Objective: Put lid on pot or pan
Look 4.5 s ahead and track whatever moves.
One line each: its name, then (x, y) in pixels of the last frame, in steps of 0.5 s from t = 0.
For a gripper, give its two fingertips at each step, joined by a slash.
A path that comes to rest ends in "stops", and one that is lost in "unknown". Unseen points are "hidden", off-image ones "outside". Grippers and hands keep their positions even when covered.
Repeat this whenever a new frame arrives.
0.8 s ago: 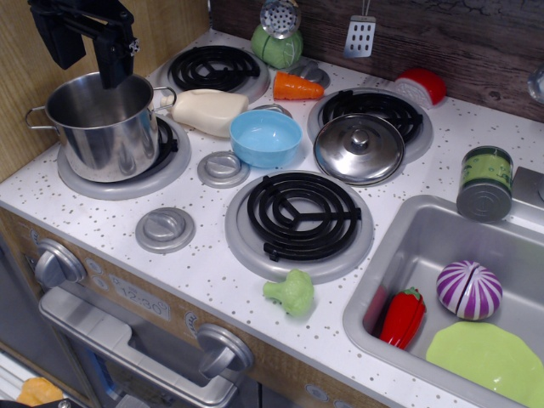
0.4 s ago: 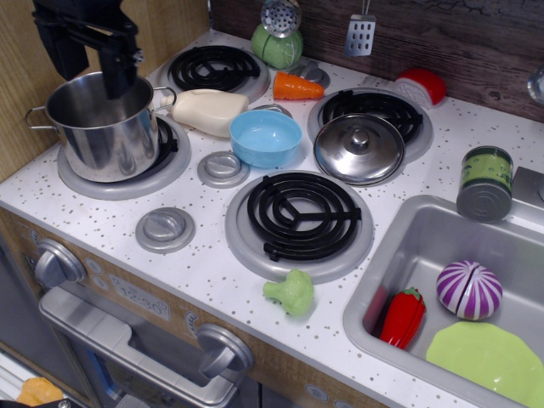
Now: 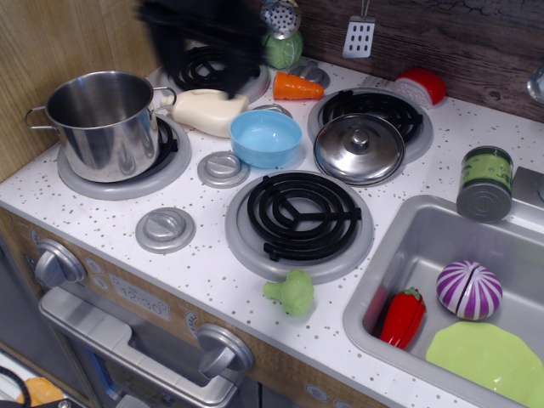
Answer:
steel pot lid: (359, 150) (359, 150) (359, 150) (357, 149) (356, 149) (353, 149) (350, 149) (303, 106) (236, 63) (149, 43)
black robot gripper: (173, 75)/(230, 97) (279, 119)/(335, 138) (320, 125)/(369, 144) (331, 125)/(377, 144) (328, 127)/(373, 145) (332, 135)/(365, 149) (339, 144)/(356, 150) (292, 97)/(313, 104) (224, 50)/(246, 57) (136, 25)/(158, 33)

